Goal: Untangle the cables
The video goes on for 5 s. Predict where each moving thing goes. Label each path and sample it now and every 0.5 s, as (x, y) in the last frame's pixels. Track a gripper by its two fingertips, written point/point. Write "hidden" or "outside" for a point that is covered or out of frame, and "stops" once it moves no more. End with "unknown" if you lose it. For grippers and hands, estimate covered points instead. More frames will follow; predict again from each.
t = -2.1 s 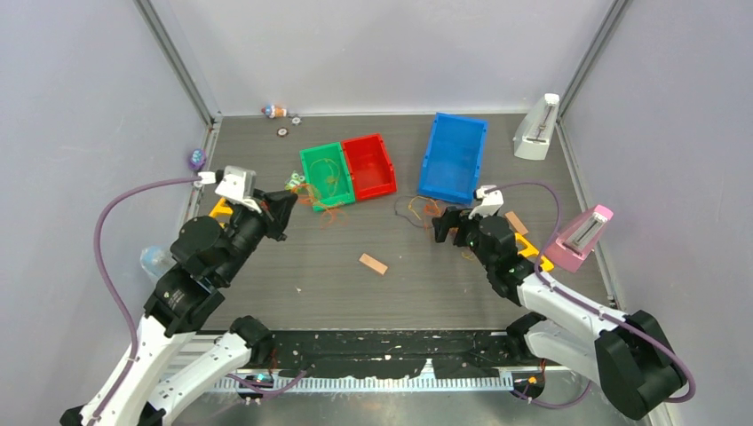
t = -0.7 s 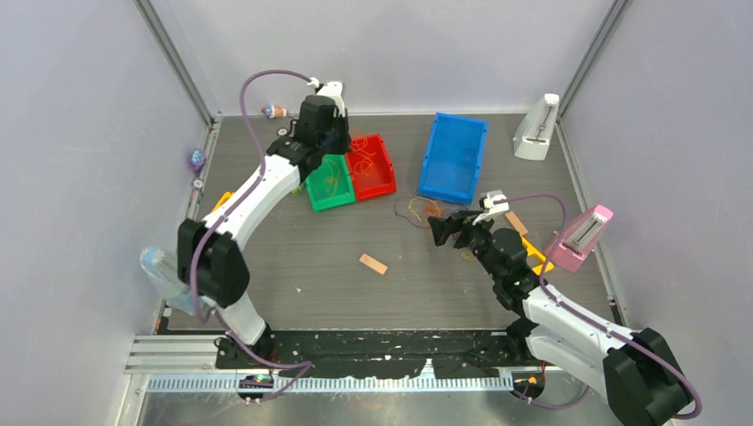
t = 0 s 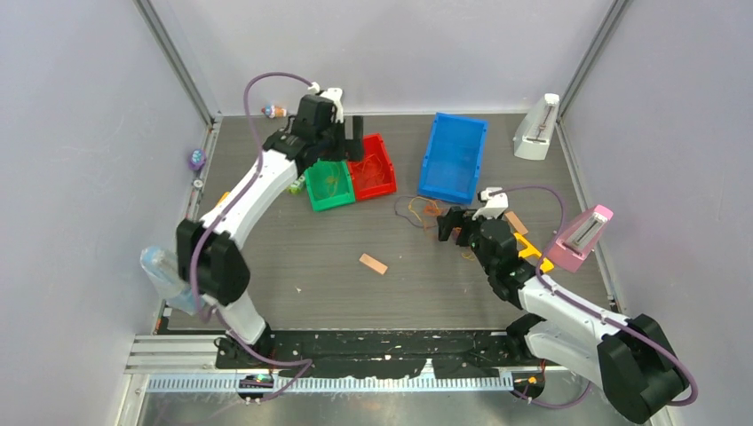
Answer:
orange cable: (440, 219) (434, 224) (427, 229) (429, 233) (431, 235) (429, 236) (422, 241) stops
yellow cable: (444, 228) (435, 232) (426, 236) (428, 239) (429, 240) (428, 241) (420, 246) (415, 249) stops
purple cable: (429, 220) (424, 223) (418, 226) (419, 227) (420, 228) (420, 230) (419, 238) (419, 244) (422, 247) (426, 249) (436, 244)
purple cable: hidden hidden hidden hidden (434, 241) (433, 243) (427, 249) (422, 253) (424, 253) (428, 253) (433, 249)
robot's left gripper: (331, 150)/(365, 152) (325, 200)/(356, 209) (339, 219)/(364, 232) (365, 234)/(386, 251) (381, 225)/(401, 241) (392, 229)/(411, 245) (396, 233)/(413, 249) (401, 235)/(418, 252) (404, 241)/(420, 260) (410, 248)/(424, 261) (410, 253)/(411, 254)
robot's right gripper: (439, 217)/(470, 216) (435, 230)/(465, 232) (400, 259)/(426, 254) (431, 244)/(462, 240) (444, 243)/(472, 243) (449, 253)/(461, 253) (437, 258)/(438, 258) (416, 247)/(440, 242) (434, 264)/(457, 262) (439, 261)/(440, 261) (447, 251)/(448, 251)

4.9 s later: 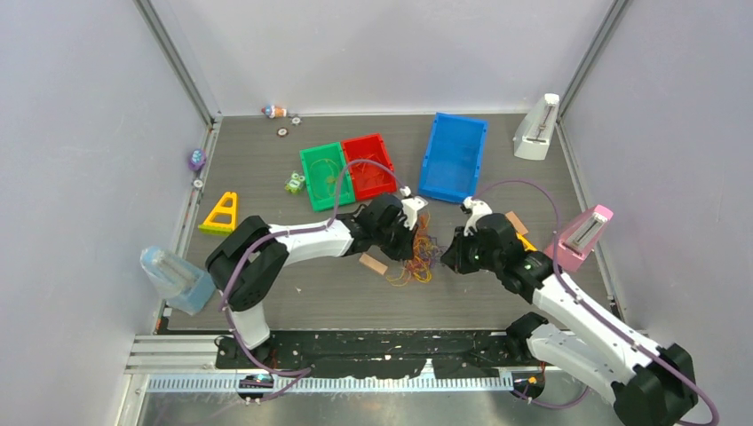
orange cable: (418, 246) (438, 243) (435, 243) (424, 247) (424, 250) (426, 251) (427, 252) (428, 253) (428, 252) (439, 250) (432, 248)
yellow cable: (413, 257) (430, 244) (418, 237) (400, 237) (404, 238) (413, 240) (423, 242) (429, 243) (426, 239) (431, 236) (424, 239)
purple cable: (429, 249) (469, 216) (503, 200) (497, 205) (471, 213) (458, 224) (446, 234) (438, 241) (437, 241) stops
purple cable: (431, 253) (447, 232) (448, 228) (440, 235) (439, 237) (441, 238) (443, 239) stops
purple cable: (426, 255) (437, 238) (428, 243) (414, 254) (412, 252) (411, 253) (410, 255) (409, 255) (410, 254) (422, 248) (424, 244)
robot's left gripper: (412, 255)/(413, 256) (388, 240)/(389, 240) (351, 229)/(351, 229) (314, 221)/(314, 221) (344, 224)/(347, 225) (392, 218)/(414, 235) (415, 219)/(438, 232) (420, 225)/(435, 232) (392, 222)/(409, 230) (339, 217)/(361, 224) (348, 213)/(372, 224)
robot's right gripper: (443, 258)/(444, 258) (490, 195)/(492, 195) (579, 156)/(581, 156) (586, 170)/(587, 170) (521, 178)/(522, 178) (524, 221)/(563, 240) (477, 230)/(508, 245) (464, 226)/(477, 244) (454, 222)/(459, 231) (469, 208)/(469, 208) (434, 206)/(435, 206)

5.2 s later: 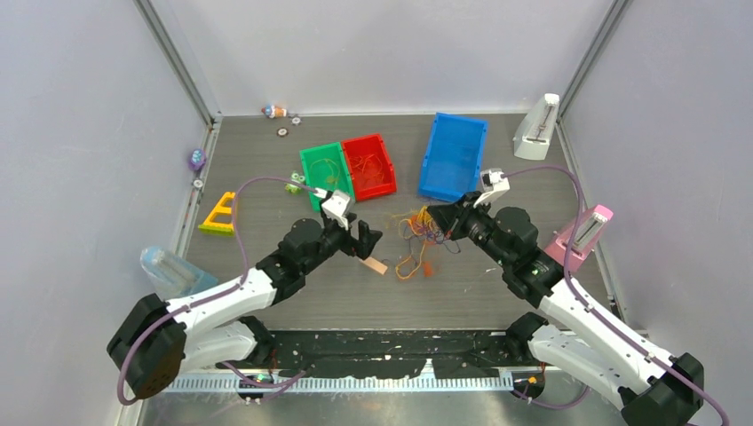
orange cable: (421, 247) (420, 250) (420, 252) (420, 257) (423, 258) (416, 266) (381, 247) (347, 243) (350, 245) (372, 248) (384, 255)
yellow cable: (413, 240) (410, 248) (411, 251) (411, 255) (416, 258) (416, 250) (388, 238) (359, 242) (374, 248) (392, 248) (398, 254)
purple cable: (431, 234) (429, 233) (428, 233) (428, 237) (432, 239) (449, 233) (449, 234) (454, 242) (445, 244) (435, 242) (439, 236)
purple cable: (440, 237) (438, 241) (438, 242) (438, 246) (444, 245) (459, 230) (464, 232) (471, 239) (465, 239) (448, 238) (454, 230)
robot's left gripper: (357, 216)/(381, 231) (373, 225)/(393, 243) (387, 229)/(401, 246) (405, 231)/(418, 253) (422, 246)/(422, 246) (370, 242)/(370, 243) (308, 229)/(309, 229) (248, 234)/(249, 234) (281, 233)/(295, 231) (348, 237)/(371, 254) (411, 226)/(428, 253)
robot's right gripper: (430, 208)/(430, 207) (425, 220)/(426, 220) (423, 222)/(424, 222) (416, 230)/(417, 229) (432, 225)/(433, 225) (493, 218)/(494, 218) (507, 218)/(508, 218) (528, 226)/(529, 227) (487, 219)/(488, 219) (461, 216)/(462, 215) (451, 216)/(452, 215)

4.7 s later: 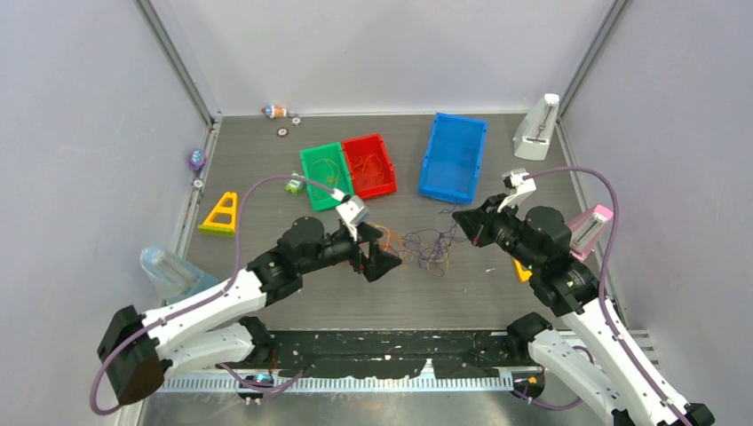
orange cable: (384, 249) (384, 259) (384, 269) (366, 266) (320, 249) (296, 247) (292, 248) (291, 249) (291, 249) (291, 251) (305, 275)
yellow cable: (402, 249) (394, 257) (386, 264) (365, 261) (326, 247) (313, 245) (311, 245) (305, 246) (298, 247) (293, 249) (307, 264)
purple cable: (432, 241) (444, 231) (456, 221) (455, 218) (421, 223) (400, 242) (394, 254) (393, 252) (393, 248) (393, 244) (397, 242)
purple cable: (444, 238) (461, 224) (479, 209) (498, 206) (504, 216) (493, 241) (497, 240) (497, 240) (495, 240) (493, 240) (463, 218)
purple cable: (418, 248) (415, 247) (413, 246) (376, 250) (312, 235) (287, 237) (285, 239) (290, 235) (298, 231) (307, 227) (342, 240)
robot's left gripper: (383, 235)/(402, 259) (422, 226)/(440, 251) (432, 247)/(443, 256) (375, 253)/(376, 253) (317, 226)/(318, 225) (279, 227)/(280, 226) (273, 230)/(274, 229) (258, 231)/(259, 230) (244, 238)/(244, 238) (285, 223)/(315, 216) (299, 215)/(334, 218)
robot's right gripper: (455, 213)/(456, 213) (450, 214)/(451, 214) (475, 186)/(476, 185) (532, 157)/(533, 157) (529, 188)/(530, 189) (523, 221)/(524, 222) (494, 240)/(495, 240) (537, 246)/(538, 247) (571, 259)/(572, 260) (493, 220)/(494, 220) (481, 186)/(482, 186)

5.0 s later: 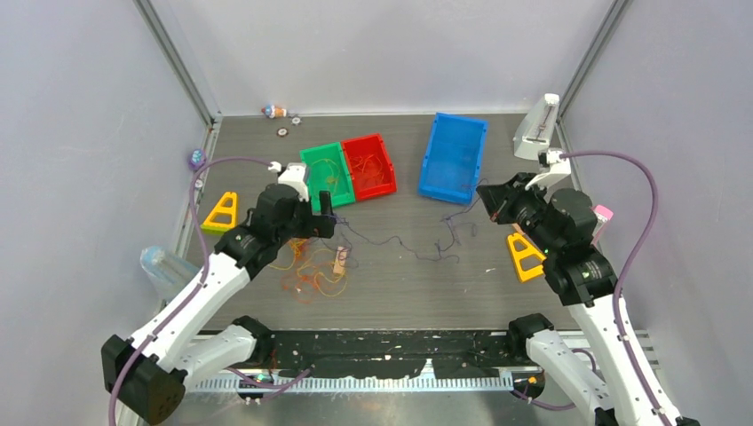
purple cable: (397, 242) (401, 238) (407, 246) (414, 252) (419, 257) (415, 254) (406, 240) (402, 243) (401, 246) (406, 229) (420, 166)
purple cable: (462, 218) (469, 217) (469, 222) (468, 227) (467, 232) (466, 233) (465, 240) (454, 242) (454, 242) (456, 240) (458, 235)
purple cable: (341, 240) (349, 248) (356, 256) (364, 264) (371, 270) (372, 264) (366, 246) (365, 252) (367, 252) (370, 251) (374, 246)
robot's left gripper: (300, 216)/(335, 218) (293, 238)/(328, 249) (284, 259)/(317, 278) (301, 276)/(328, 302) (347, 301)/(379, 312) (363, 309)/(393, 291) (350, 244)/(385, 241) (344, 263)/(375, 271) (340, 267)/(371, 275) (331, 259)/(362, 265) (345, 233)/(374, 243)
robot's right gripper: (480, 187)/(481, 187) (487, 183)/(488, 183) (487, 189)/(488, 189) (486, 195)/(487, 195) (482, 196)/(484, 196) (481, 193)/(482, 193) (436, 209)/(461, 203) (394, 246)/(408, 225) (381, 237)/(389, 216) (407, 194)/(408, 193) (434, 154)/(434, 154)

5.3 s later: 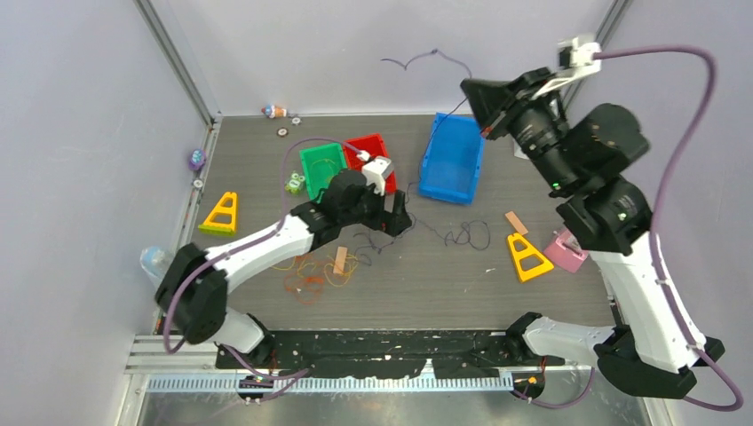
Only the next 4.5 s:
purple cable: (428, 120) (484, 106) (519, 107) (498, 82) (478, 66) (468, 101) (445, 172) stops
robot's left gripper: (384, 209)/(410, 221) (386, 228)/(395, 230) (328, 215)/(329, 215) (308, 216)/(309, 215) (306, 215)/(308, 215) (310, 216)/(311, 216) (311, 217)/(312, 217) (315, 219)/(317, 219) (329, 230)/(332, 231) (337, 239)/(348, 243)
robot's right gripper: (464, 81)/(465, 81) (548, 45)/(549, 45) (548, 102)/(549, 102) (526, 61)/(528, 61) (491, 36)/(492, 36) (492, 51)/(494, 51) (475, 139)/(476, 140) (450, 147)/(475, 151) (453, 200)/(486, 202) (443, 238)/(473, 240)

